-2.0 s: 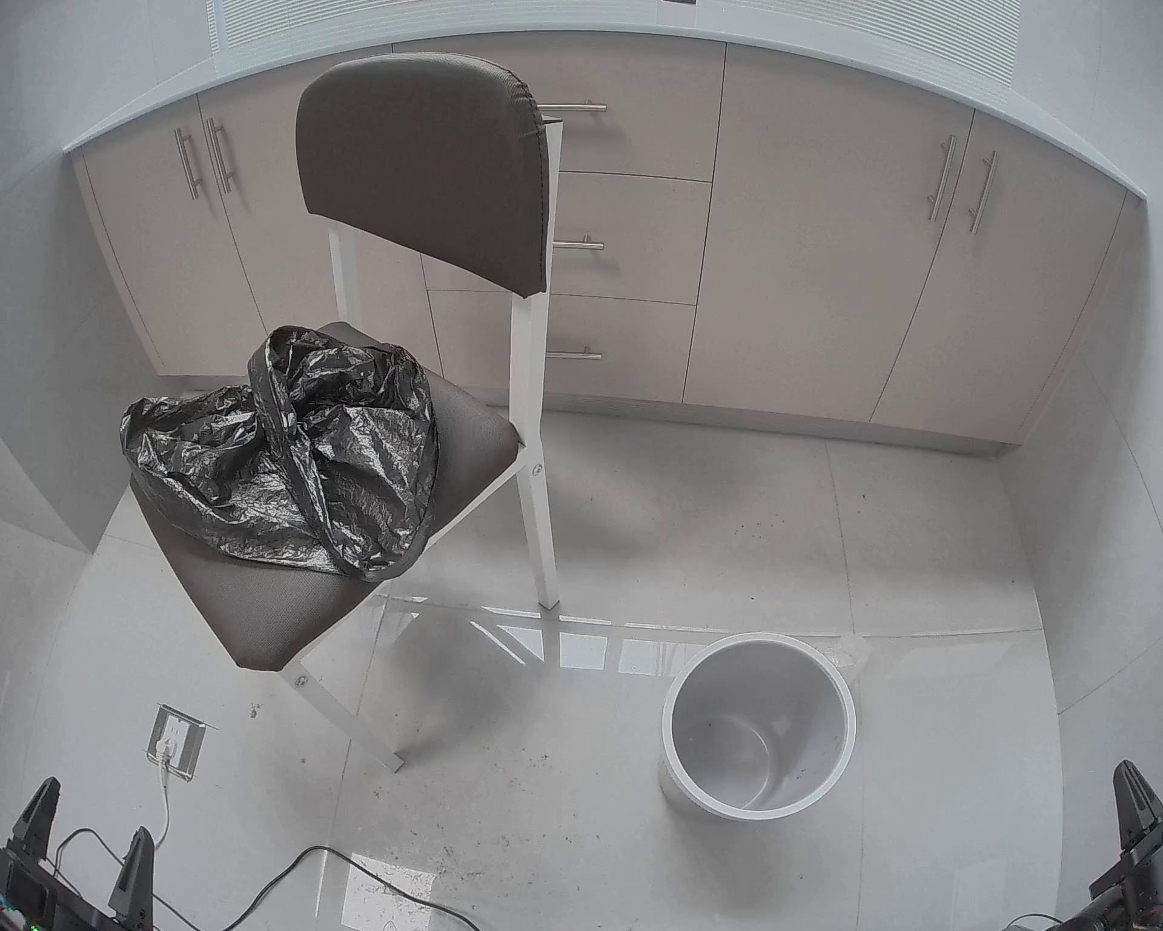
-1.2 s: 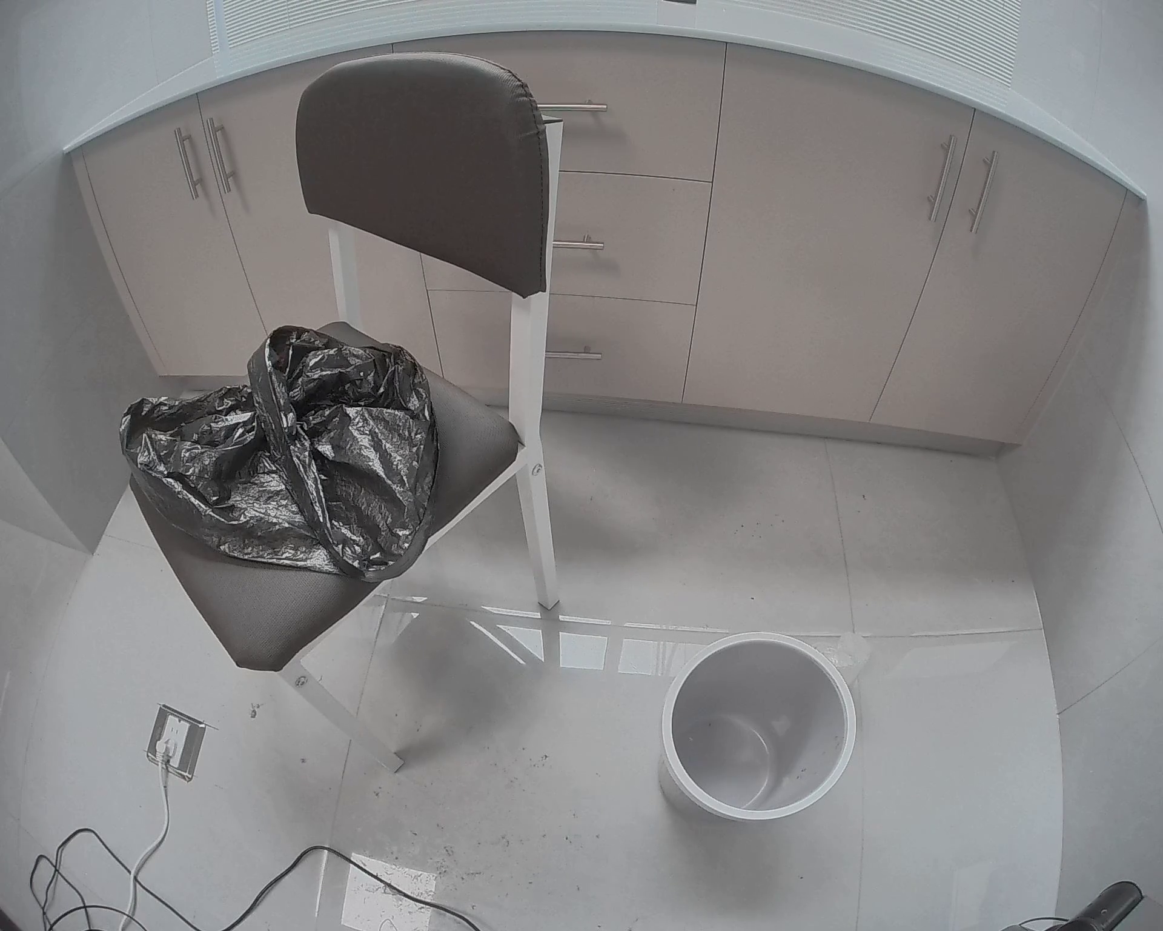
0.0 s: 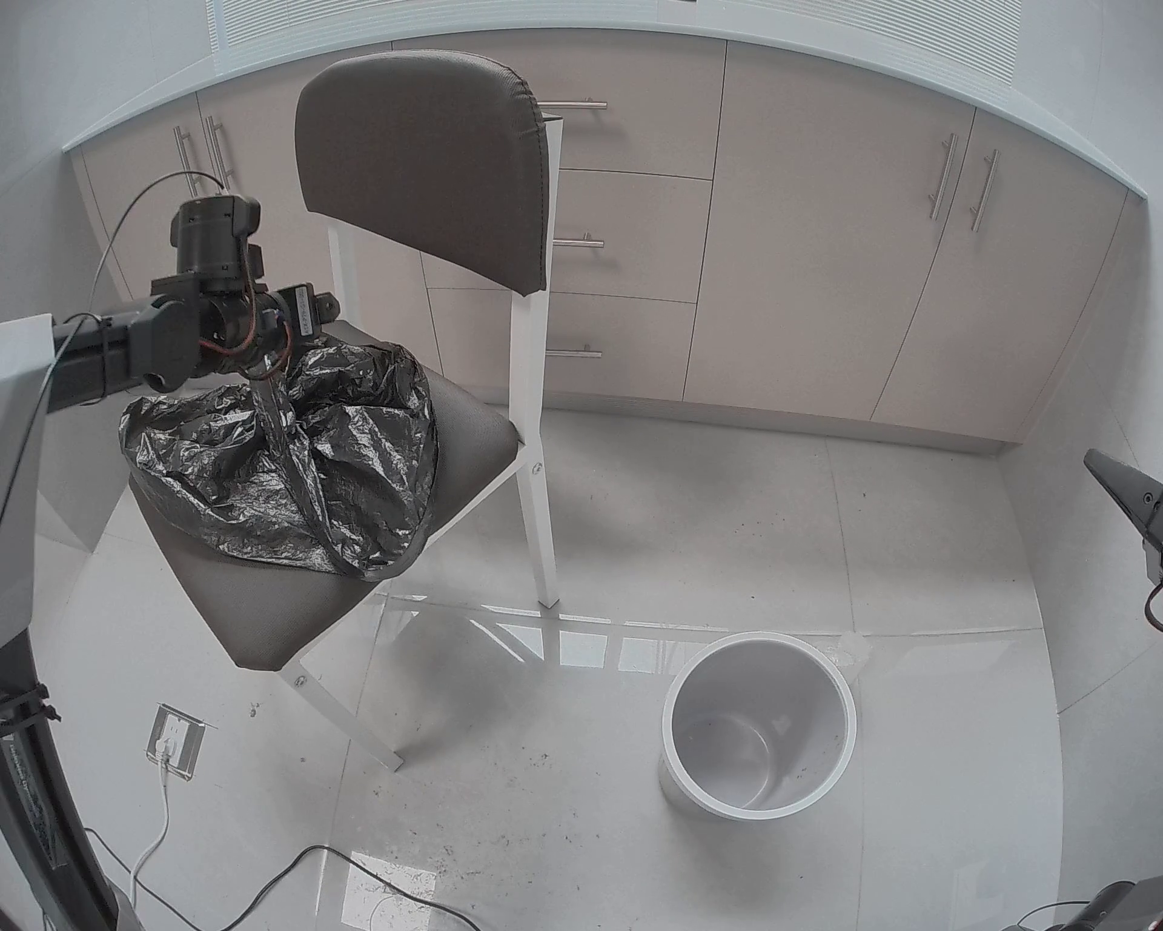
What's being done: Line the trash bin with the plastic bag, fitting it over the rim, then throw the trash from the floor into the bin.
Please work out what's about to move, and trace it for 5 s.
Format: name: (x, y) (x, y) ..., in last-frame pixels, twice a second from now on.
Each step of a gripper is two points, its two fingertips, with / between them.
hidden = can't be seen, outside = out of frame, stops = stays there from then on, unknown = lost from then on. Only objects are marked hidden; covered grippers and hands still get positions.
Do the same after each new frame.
black plastic bag: (294, 456) (294, 456) (294, 456) (294, 456) (305, 456) (326, 476) (395, 584) (487, 683) (487, 598) (492, 571) (500, 576)
robot's left gripper: (251, 330)/(333, 309) (222, 327)/(301, 302) (223, 364)/(298, 341) (224, 381)/(295, 360) (257, 366)/(260, 364) (308, 353)/(311, 351) (388, 491)/(390, 488) (492, 471)/(497, 468) (549, 465)/(555, 462) (550, 470)/(555, 467) (549, 476)/(554, 472)
robot's right gripper: (1092, 450)/(1092, 453) (1068, 468)/(1069, 471) (1061, 475)/(1063, 477) (1056, 481)/(1057, 484) (1054, 483)/(1055, 485) (1052, 486)/(1054, 488) (970, 556)/(972, 556) (721, 794)/(812, 729) (653, 862)/(747, 781) (584, 756)/(684, 699) (609, 688)/(663, 666)

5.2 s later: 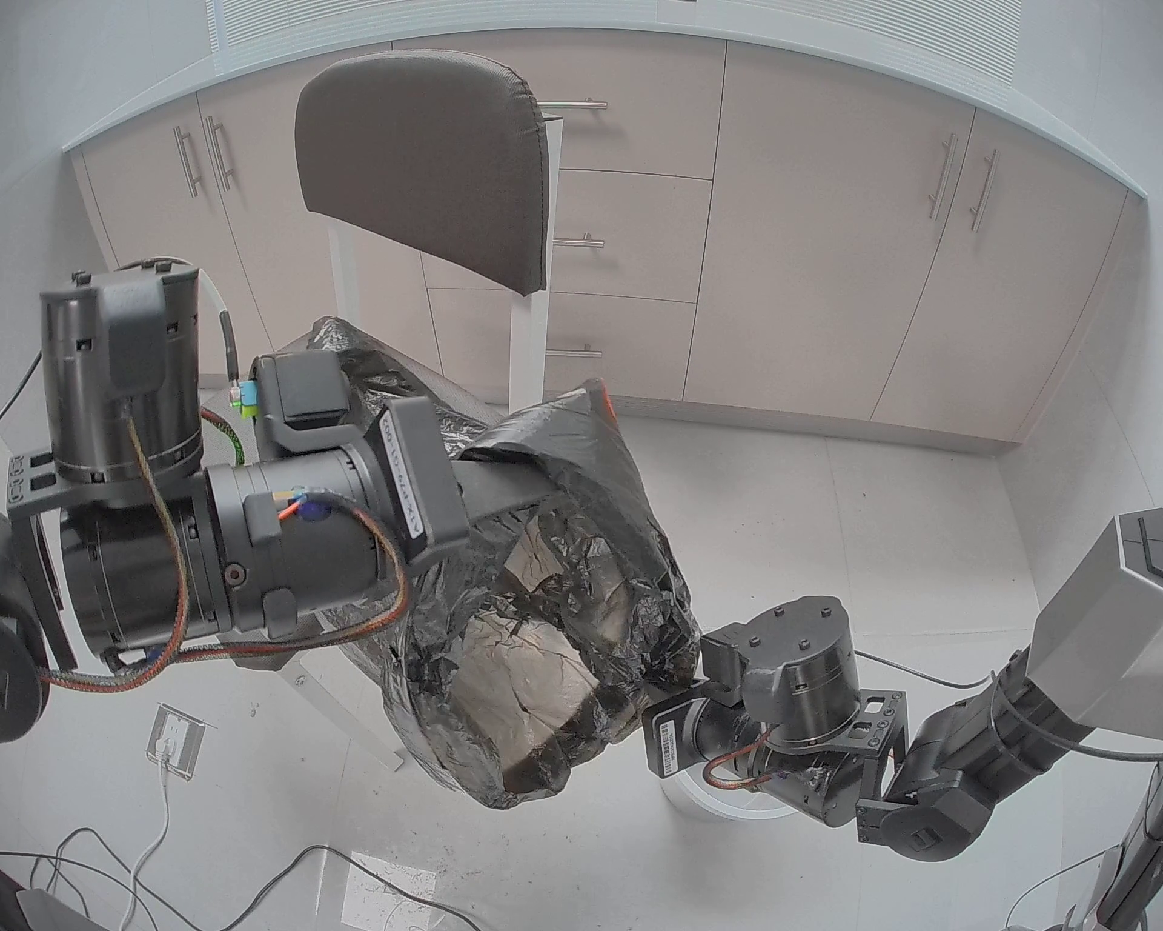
black plastic bag: (503, 578) (619, 613) (735, 647) (850, 682) (833, 753) (783, 791) (765, 768) (757, 759) (749, 751) stops
robot's left gripper: (548, 481)/(553, 477) (532, 552)/(538, 550) (636, 589)/(642, 588) (844, 669)/(850, 667) (853, 724)/(858, 724) (838, 721)/(843, 720) (803, 665)/(807, 663) (792, 644)/(796, 642) (768, 632)/(772, 630) (731, 623)/(735, 621) (754, 623)/(758, 621)
robot's right gripper: (648, 676)/(653, 674) (734, 657)/(739, 655) (907, 684)/(911, 683) (969, 587)/(973, 586) (954, 589)/(958, 588) (929, 594)/(933, 594) (898, 747)/(972, 707) (836, 791)/(922, 745) (778, 795)/(865, 762) (772, 742)/(860, 719) (780, 745)/(859, 724)

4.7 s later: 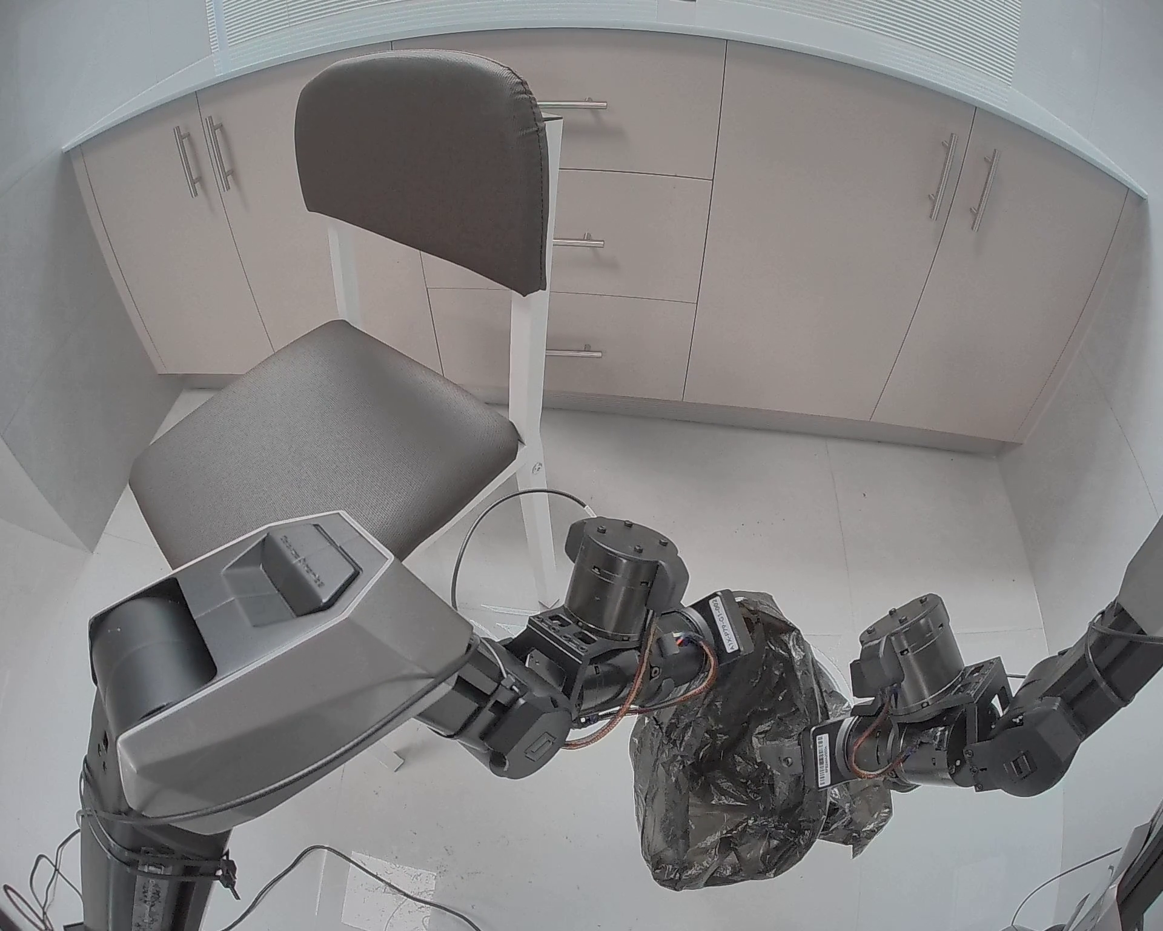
black plastic bag: (752, 747) (756, 744) (761, 738) (797, 722) (829, 704) (842, 705) (854, 715) (789, 733) (822, 712) (834, 711) (816, 743)
robot's left gripper: (745, 625)/(749, 623) (751, 621)/(754, 620) (743, 630)/(746, 628) (814, 657)/(818, 655) (827, 652)/(831, 650) (850, 678)/(854, 675) (868, 717)/(872, 714) (835, 704)/(839, 700) (844, 717)/(848, 714) (862, 728)/(865, 724) (843, 756)/(847, 752)
robot's right gripper: (767, 744)/(855, 720) (808, 729)/(826, 725) (834, 698)/(838, 697) (907, 639)/(911, 638) (923, 600)/(928, 599) (964, 603)/(969, 602) (957, 595)/(961, 594) (893, 608)/(897, 606) (955, 580)/(959, 578) (956, 571)/(960, 569) (979, 596)/(983, 593)

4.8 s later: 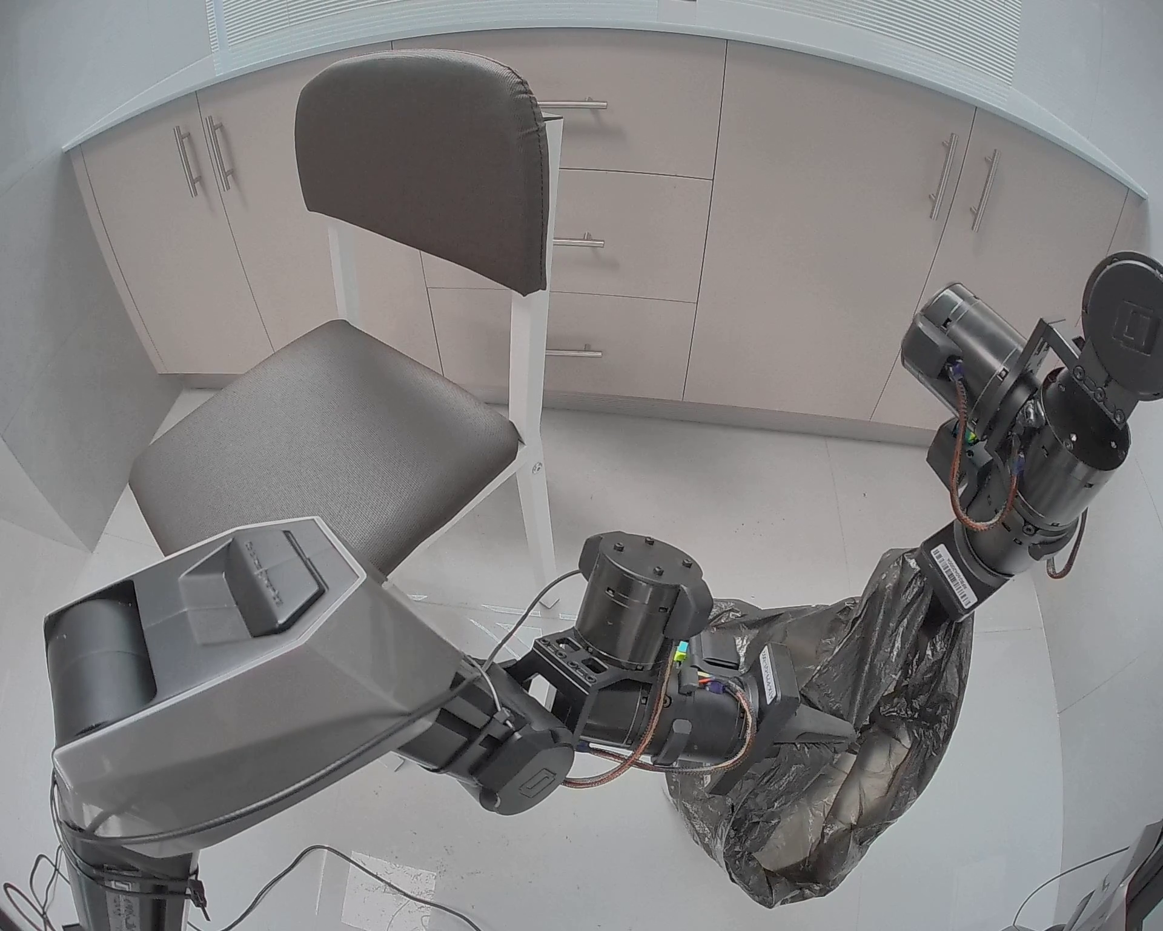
black plastic bag: (823, 727) (806, 767) (789, 780) (772, 751) (716, 669) (682, 607) (657, 579) (654, 580) (676, 588) (750, 628) (839, 692)
robot's left gripper: (850, 737)/(853, 733) (865, 784)/(869, 779) (870, 770)/(874, 765) (845, 709)/(848, 704) (773, 575)/(774, 568) (751, 500)/(752, 493) (750, 478)/(752, 470) (750, 485)/(750, 477) (751, 496)/(752, 488) (764, 573)/(766, 566) (767, 614)/(769, 608)
robot's right gripper: (950, 586)/(954, 583) (983, 592)/(987, 588) (957, 608)/(961, 605) (875, 683)/(962, 622) (936, 793)/(1015, 724) (780, 734)/(872, 676) (729, 662)/(820, 622) (744, 600)/(752, 597) (764, 608)/(769, 607) (870, 609)/(870, 609) (1004, 633)/(1001, 633)

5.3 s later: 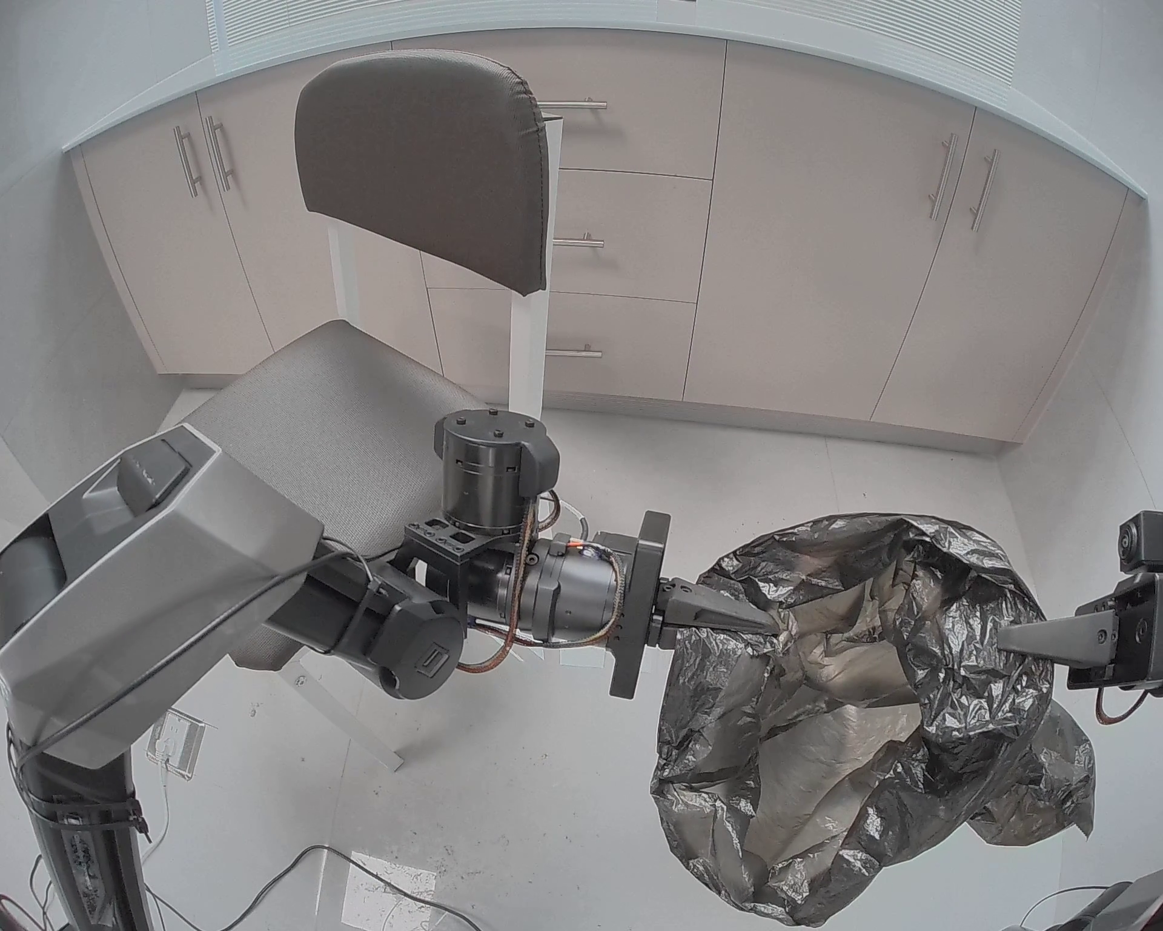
black plastic bag: (863, 713) (770, 721) (710, 730) (713, 726) (716, 723) (718, 720) (720, 716) (725, 724) (727, 731) (727, 738) (730, 742)
robot's left gripper: (772, 632)/(774, 626) (729, 627)/(731, 622) (697, 613)/(699, 608) (709, 602)/(710, 597) (718, 596)/(720, 591) (719, 592)/(720, 587) (737, 608)/(738, 603) (750, 646)/(752, 642) (777, 665)/(780, 662) (779, 681)/(782, 678) (776, 675)/(779, 672)
robot's right gripper: (1003, 633)/(1000, 633) (919, 595)/(917, 597) (859, 625)/(859, 625) (801, 671)/(803, 671) (788, 757)/(792, 757) (766, 751)/(771, 751) (787, 700)/(791, 700) (788, 685)/(791, 686) (781, 676)/(785, 677) (769, 666)/(773, 667) (797, 682)/(801, 682)

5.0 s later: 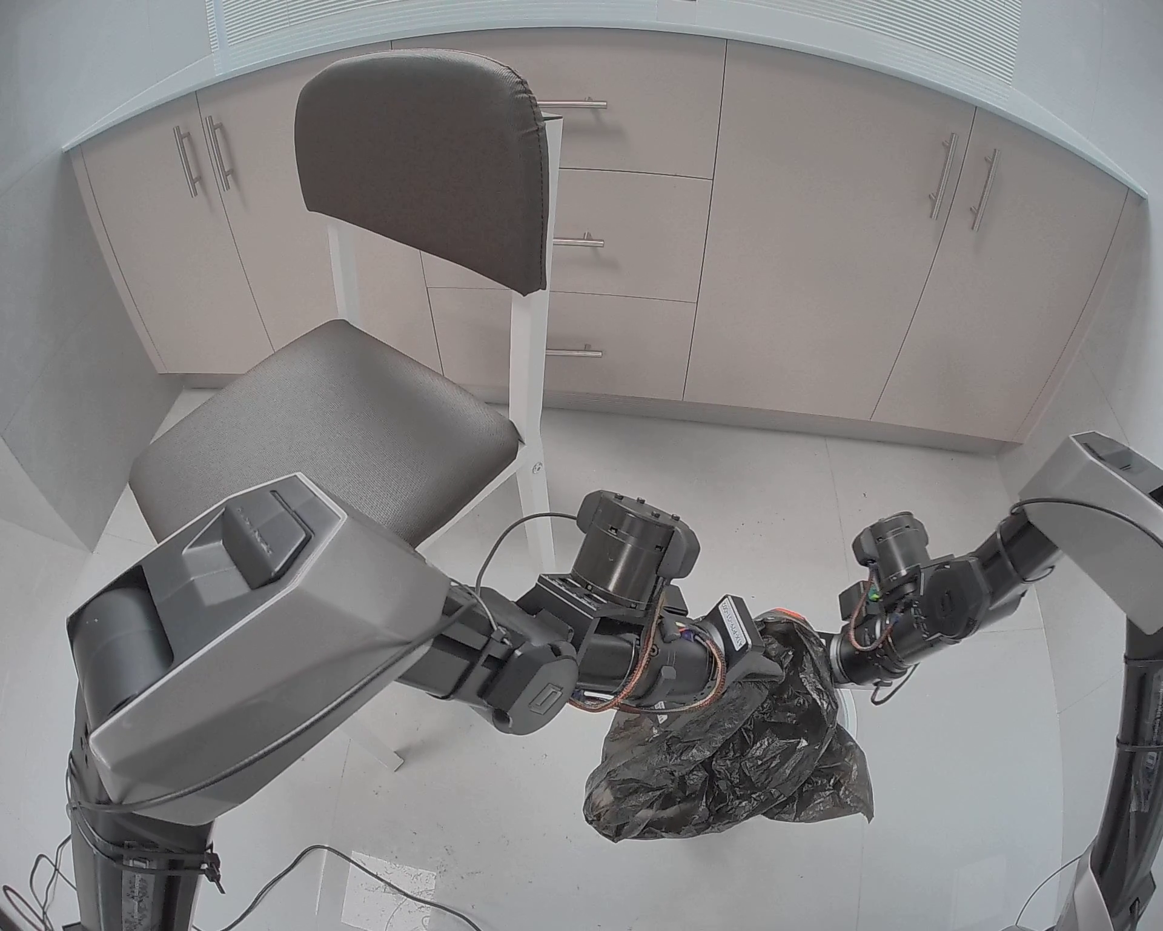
robot's left gripper: (776, 675)/(779, 672) (763, 662)/(766, 659) (760, 660)/(763, 656) (759, 660)/(763, 657) (756, 661)/(760, 657) stops
robot's right gripper: (797, 682)/(801, 682) (876, 729)/(880, 729) (887, 732)/(890, 731) (843, 766)/(847, 764) (812, 718)/(815, 717) (805, 686)/(809, 685) (836, 714)/(840, 713) (856, 759)/(859, 758) (801, 778)/(867, 748) (825, 769)/(846, 759) (824, 756)/(828, 755)

